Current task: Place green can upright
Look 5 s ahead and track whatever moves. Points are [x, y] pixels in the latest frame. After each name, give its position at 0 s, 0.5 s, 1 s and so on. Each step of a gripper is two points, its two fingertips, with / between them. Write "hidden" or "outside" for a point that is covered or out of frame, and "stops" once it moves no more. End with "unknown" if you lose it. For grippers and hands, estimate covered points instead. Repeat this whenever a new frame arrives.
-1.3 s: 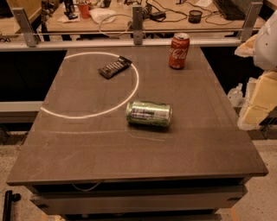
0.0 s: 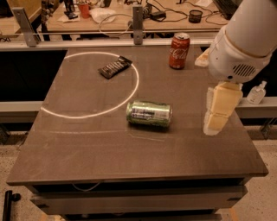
green soda can: [149, 114] [149, 114] [149, 114] [149, 114] [149, 114] [149, 114] [149, 113] [149, 111] [148, 107] [151, 90] [161, 73]
robot gripper: [210, 133]/[196, 63] [184, 131]/[179, 69] [165, 130]/[165, 75] [151, 132]/[153, 81] [144, 135]/[148, 86] [146, 137]/[149, 90] [149, 134]/[151, 95] [152, 128]/[153, 101] [152, 123]/[154, 100] [153, 107]/[155, 81] [164, 91]/[164, 63]

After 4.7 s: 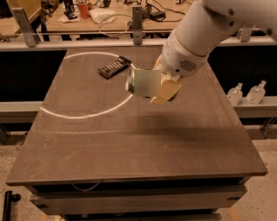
green soda can: [152, 85] [164, 70] [174, 61] [182, 63] [185, 69] [185, 79] [187, 98] [184, 106] [180, 114] [179, 115] [176, 112]
robot gripper: [154, 102]/[155, 74] [165, 89]/[164, 62] [168, 85]/[166, 60] [172, 84]/[167, 64] [173, 88]/[168, 69] [174, 98]/[169, 78] [176, 116]/[172, 96] [173, 123]/[170, 102] [170, 129]/[169, 108] [168, 130]/[167, 111] [164, 128]/[163, 109]

